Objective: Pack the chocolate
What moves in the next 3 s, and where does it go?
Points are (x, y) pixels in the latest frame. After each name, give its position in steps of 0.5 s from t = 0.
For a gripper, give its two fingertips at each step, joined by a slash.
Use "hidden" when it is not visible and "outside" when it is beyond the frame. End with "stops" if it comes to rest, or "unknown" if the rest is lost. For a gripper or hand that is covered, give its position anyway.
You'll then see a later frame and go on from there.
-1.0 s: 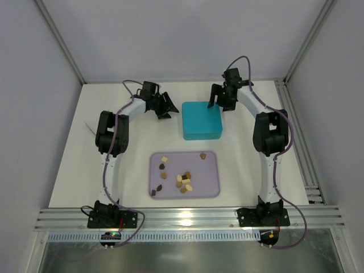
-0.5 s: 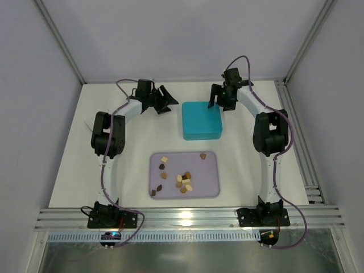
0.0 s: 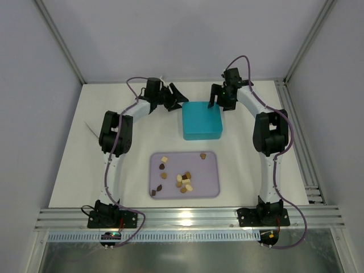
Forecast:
robot's left gripper: (182, 107)/(188, 101) (183, 110)/(188, 105) (184, 109)/(189, 106) (184, 109)/(188, 107) (183, 110)/(188, 107) (170, 103)/(180, 100) (150, 121)/(162, 120)
robot's right gripper: (209, 108)/(223, 111) (207, 109)/(222, 111) (206, 109)/(221, 111) (205, 109)/(220, 110) (205, 108)/(220, 110) (222, 89)/(240, 94) (237, 108)/(256, 114)

